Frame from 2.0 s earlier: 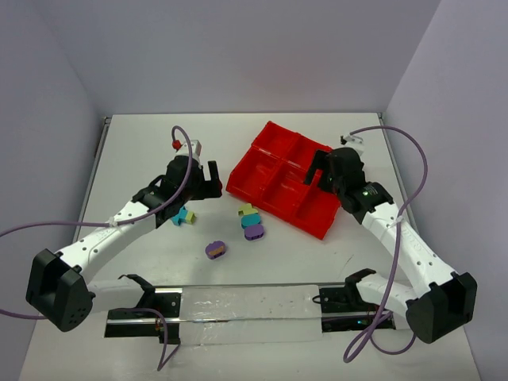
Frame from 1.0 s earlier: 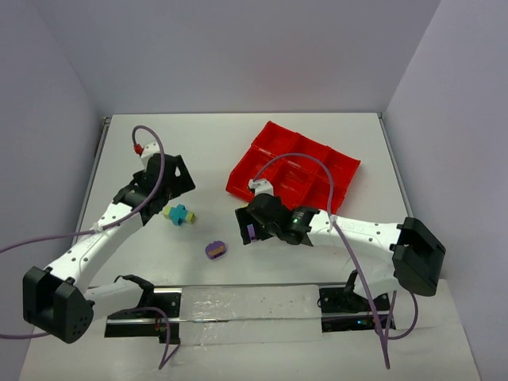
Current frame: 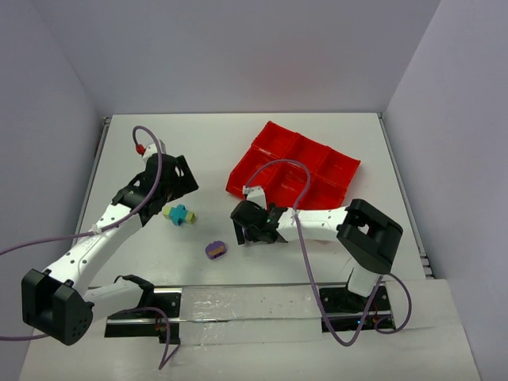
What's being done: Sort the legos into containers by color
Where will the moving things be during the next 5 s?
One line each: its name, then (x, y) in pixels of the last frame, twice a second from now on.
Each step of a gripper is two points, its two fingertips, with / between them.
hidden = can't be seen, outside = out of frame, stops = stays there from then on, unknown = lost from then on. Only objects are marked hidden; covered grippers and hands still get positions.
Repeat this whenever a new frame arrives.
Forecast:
purple oval brick: hidden hidden hidden hidden hidden hidden hidden (240, 201) (242, 191) stops
teal oval brick: hidden hidden (240, 214) (242, 210) (240, 213) (240, 212) (238, 208) (234, 193) (233, 180) stops
lime green curved brick: hidden hidden (239, 203) (240, 199) (239, 202) (239, 200) (237, 197) (230, 183) (228, 169) stops
lime green curved brick: hidden hidden (233, 199) (233, 196) (233, 198) (233, 195) (231, 192) (223, 179) (220, 165) stops
robot's left gripper: (169, 191)/(193, 181) (171, 192)/(196, 182) (193, 190)/(214, 184) (216, 197)/(228, 192) (229, 204)/(237, 199) (235, 208)/(242, 203) (240, 211)/(243, 209) (234, 199)/(237, 196) (236, 178)/(236, 177) stops
robot's right gripper: (243, 235)/(267, 229) (244, 232)/(261, 227) (238, 225)/(255, 216) (239, 225)/(256, 214) (238, 227)/(255, 216) (236, 224)/(253, 214) (235, 222)/(251, 211) (247, 204)/(270, 192) (252, 203)/(265, 197) (242, 200)/(249, 195) (237, 196)/(240, 194)

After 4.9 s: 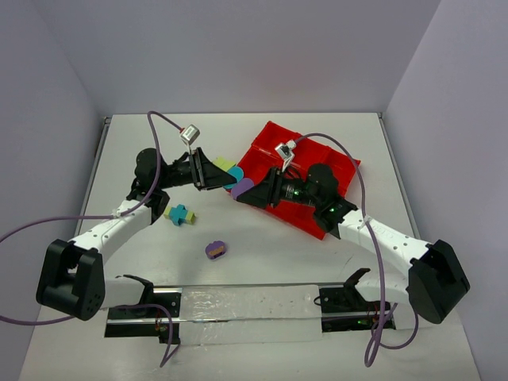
purple oval brick: (242, 189) (243, 193) (264, 192) (284, 187) (287, 187) (288, 187) hidden (288, 187) (288, 187) hidden hidden
teal oval brick: (233, 177) (233, 179) (233, 178) (231, 177) (231, 180) (236, 188) (243, 194) stops
lime green curved brick: (228, 167) (227, 169) (227, 168) (226, 167) (226, 170) (232, 177) (240, 184) stops
lime green curved brick: (219, 163) (218, 165) (218, 164) (217, 163) (218, 166) (225, 173) (232, 178) stops
robot's left gripper: (236, 180)/(236, 179) (235, 181)/(235, 180) (235, 183)/(236, 182) (232, 179)/(235, 177) (229, 183)/(233, 181) (236, 188)/(239, 187) (244, 196)/(245, 196) (244, 195)/(246, 195) stops
robot's right gripper: (237, 196)/(242, 194) (237, 195)/(240, 194) (256, 198)/(261, 197) (283, 189)/(292, 190) (274, 185)/(295, 186) (270, 171)/(291, 169) (251, 183)/(264, 176) (247, 190)/(254, 186) (245, 190)/(248, 188) stops

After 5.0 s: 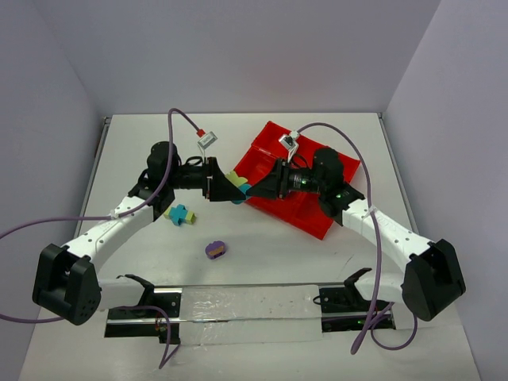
teal oval brick: (242, 194) (243, 197) (243, 200) (243, 199) (249, 202) (296, 194) (319, 196) (316, 215) stops
lime green curved brick: (240, 183) (241, 186) (242, 188) (241, 187) (234, 179) (232, 181) (231, 182) (236, 184) (247, 190) stops
lime green curved brick: (231, 177) (234, 180) (234, 183) (233, 181) (227, 174) (225, 177) (224, 178) (228, 179) (239, 185) stops
robot's left gripper: (242, 191)/(245, 195) (237, 183)/(240, 186) (238, 184)/(239, 185) (237, 183)/(237, 184) (229, 176)/(230, 175) (226, 177)/(228, 176) (226, 179)/(228, 178) (229, 180)/(232, 180) (242, 187)/(243, 187) stops
robot's right gripper: (247, 191)/(250, 189) (249, 194)/(252, 192) (249, 196)/(252, 194) (249, 196)/(252, 194) (255, 199)/(259, 197) (300, 187)/(309, 189) (320, 195)/(330, 197) (303, 185)/(322, 188) (263, 184)/(272, 179) (251, 189)/(255, 185) (249, 190)/(250, 188)

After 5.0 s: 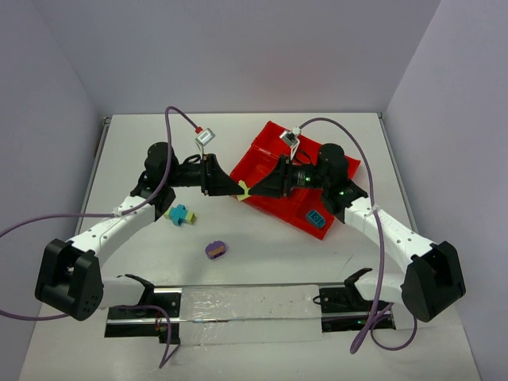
lime green curved brick: (246, 194) (245, 195) (245, 195) (247, 199) (262, 200) (268, 177) (258, 175) (247, 175) (252, 180) stops
lime green curved brick: (239, 187) (239, 188) (239, 188) (237, 187) (232, 178) (228, 174) (225, 172) (244, 167) (247, 171) stops
robot's left gripper: (244, 189)/(244, 190) (243, 188)/(245, 190) (242, 187)/(243, 188) (241, 187)/(242, 188) (232, 176)/(234, 175) (227, 171)/(230, 169) (224, 170)/(229, 167) (241, 168)/(247, 165) (241, 169)/(261, 162) (210, 188)/(233, 183) (205, 241)/(230, 238)
robot's right gripper: (249, 190)/(250, 188) (249, 192)/(251, 189) (250, 191)/(252, 189) (250, 193)/(252, 190) (264, 200)/(269, 198) (273, 171)/(281, 172) (251, 162)/(267, 164) (271, 164)/(292, 167) (304, 177)/(327, 183) (302, 182)/(325, 187) (298, 185)/(320, 189)

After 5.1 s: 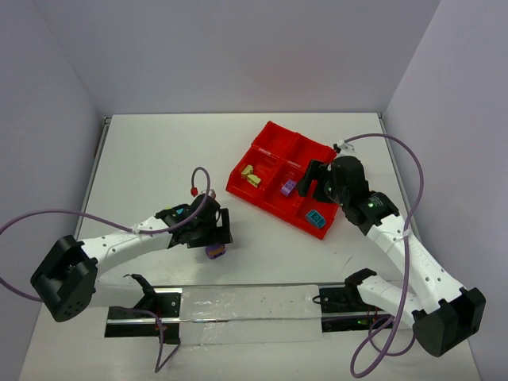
purple brick with orange pattern: (217, 252) (228, 252) (234, 250) (234, 250) (257, 237) (258, 234) (258, 234) (259, 236) hidden hidden hidden
purple scalloped brick: (214, 246) (224, 248) (231, 245) (231, 245) (252, 237) (252, 236) (252, 236) (252, 235) (249, 228) stops
robot's left gripper: (206, 243)/(231, 240) (220, 248)/(244, 246) (226, 238)/(250, 236) (224, 251)/(247, 250) (253, 242)/(273, 239) (213, 215)/(233, 206) (193, 215)/(212, 202) (198, 218)/(217, 206) (226, 221)/(239, 211) (235, 222)/(243, 213) (239, 228)/(247, 219)
robot's right gripper: (298, 185)/(320, 189) (296, 185)/(318, 189) (292, 198)/(313, 201) (289, 201)/(311, 204) (290, 201)/(311, 204) (264, 230)/(287, 226) (245, 235)/(265, 229) (249, 236)/(260, 231) (243, 225)/(254, 219) stops

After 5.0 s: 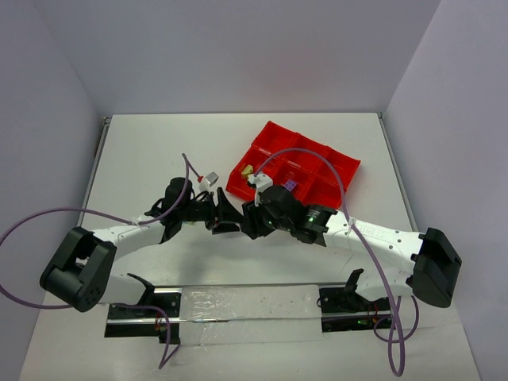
purple brick with orange pattern: hidden hidden (254, 225) (256, 219) (255, 220) (254, 220) (254, 219) (263, 210) (277, 192) (293, 185) (294, 186)
purple scalloped brick: (248, 225) (248, 226) (248, 228) (250, 223) (249, 224) (249, 225) (249, 225) (249, 226) (247, 222) (247, 208) (251, 194)
robot's left gripper: (240, 228)/(247, 220) (245, 225)/(248, 222) (245, 225)/(248, 222) (247, 219)/(249, 217) (248, 218)/(249, 218) (248, 218)/(248, 219) (247, 218)/(247, 219) (246, 221)/(246, 222) (242, 217)/(244, 217) (240, 204)/(243, 203) (244, 192)/(248, 190)
robot's right gripper: (242, 228)/(253, 222) (243, 229)/(253, 223) (243, 229)/(262, 218) (260, 227)/(270, 220) (254, 230)/(257, 224) (253, 226)/(255, 223) (253, 225)/(254, 223) (263, 217)/(264, 215) (277, 187)/(284, 188) (286, 188)/(295, 189) (277, 178)/(299, 181)

